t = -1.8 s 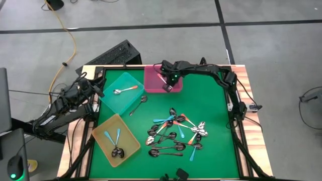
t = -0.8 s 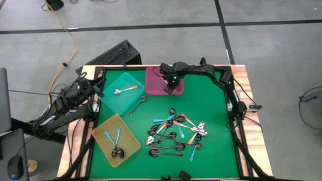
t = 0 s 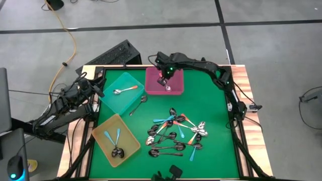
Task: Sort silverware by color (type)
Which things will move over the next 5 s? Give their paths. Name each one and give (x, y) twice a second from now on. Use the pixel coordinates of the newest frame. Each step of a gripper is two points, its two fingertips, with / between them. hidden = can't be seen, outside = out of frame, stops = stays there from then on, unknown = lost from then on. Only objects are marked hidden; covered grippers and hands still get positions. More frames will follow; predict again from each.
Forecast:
silver spoon with orange handle: (165, 82) (165, 83) (165, 84) (165, 84) (164, 82) (156, 80) (146, 93) (128, 94) (125, 86) (126, 83) (129, 82)
robot's right gripper: (165, 79)/(165, 78) (162, 87)/(166, 82) (165, 88)/(169, 84) (169, 88)/(169, 87) (166, 84)/(166, 84) (159, 83)/(159, 82) (153, 96)/(153, 96) (133, 96)/(133, 96) (126, 86)/(126, 86) (129, 84)/(129, 84) (132, 85)/(132, 85)

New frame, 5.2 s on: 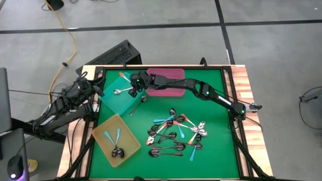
silver spoon with orange handle: (129, 81) (129, 86) stops
robot's right gripper: (131, 84)/(131, 83) (131, 84)/(132, 82) (142, 101)/(142, 98) (147, 102)/(145, 99) (146, 104)/(144, 99) (146, 102)/(144, 97) (146, 107)/(144, 104) (138, 106)/(137, 103) stops

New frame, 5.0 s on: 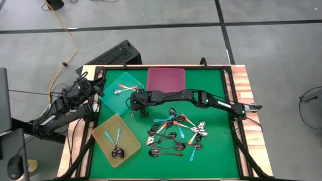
black spoon: (138, 105) (140, 109) (142, 112) (144, 116) (145, 116) (145, 115) (144, 115) (145, 112) (144, 106) (149, 88) (160, 67)
robot's right gripper: (137, 105)/(137, 104) (141, 109)/(141, 109) (143, 114)/(142, 112) (142, 115)/(139, 109) (144, 120)/(141, 115) (145, 118)/(142, 113) (146, 116)/(145, 115) (147, 114)/(147, 113) (146, 108)/(146, 108) (147, 88)/(147, 88) (160, 65)/(160, 65)

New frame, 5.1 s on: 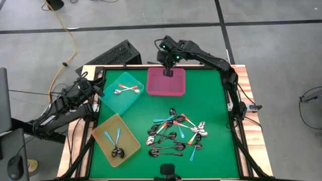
black spoon: (162, 64) (164, 79) (163, 82) (162, 83) (161, 83) (162, 84) (164, 85) stops
robot's right gripper: (162, 66)/(162, 66) (165, 80)/(165, 80) (163, 84)/(163, 83) (161, 83)/(161, 83) (161, 83)/(161, 83) (161, 84)/(162, 84) (166, 86)/(166, 86) (166, 87)/(166, 84) (170, 89)/(171, 86) (180, 130)/(181, 126) (184, 145)/(185, 141)

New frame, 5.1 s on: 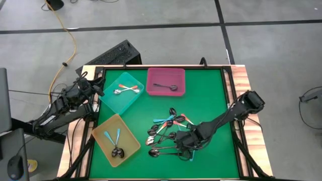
black spoon: (189, 144) (189, 144) (189, 144) (189, 144) (189, 144) (188, 142) (188, 140) (186, 128) (178, 109) (171, 92) (171, 79)
black spoon with blue handle: (195, 147) (195, 147) (195, 147) (195, 147) (195, 147) (193, 147) (192, 145) (189, 139) (185, 136) stops
robot's right gripper: (184, 146)/(185, 142) (185, 146)/(186, 142) (186, 146)/(187, 141) (188, 144)/(189, 140) (188, 142)/(188, 138) (187, 138)/(188, 138) (185, 139)/(185, 139) (183, 128)/(183, 127) (175, 107)/(175, 107) (165, 90)/(165, 90) (168, 78)/(168, 78)

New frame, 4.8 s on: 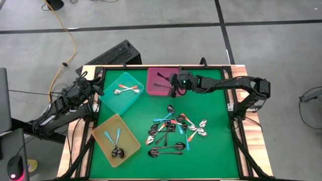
robot's left gripper: (101, 78)/(105, 79) (100, 77)/(103, 78) (100, 77)/(103, 78) (99, 77)/(103, 78) (99, 77)/(103, 78) (99, 77)/(103, 78) (99, 77)/(103, 78) (103, 78)/(106, 79) (105, 81)/(104, 85) (108, 81)/(108, 83) (112, 82)/(113, 83)
robot's right gripper: (166, 79)/(166, 79) (169, 76)/(169, 76) (166, 81)/(166, 81) (167, 80)/(167, 80) (165, 84)/(165, 82) (163, 83)/(164, 80) (170, 99)/(170, 95) (179, 116)/(179, 111) (185, 125)/(186, 121) (187, 125)/(189, 121) (188, 125)/(190, 121)

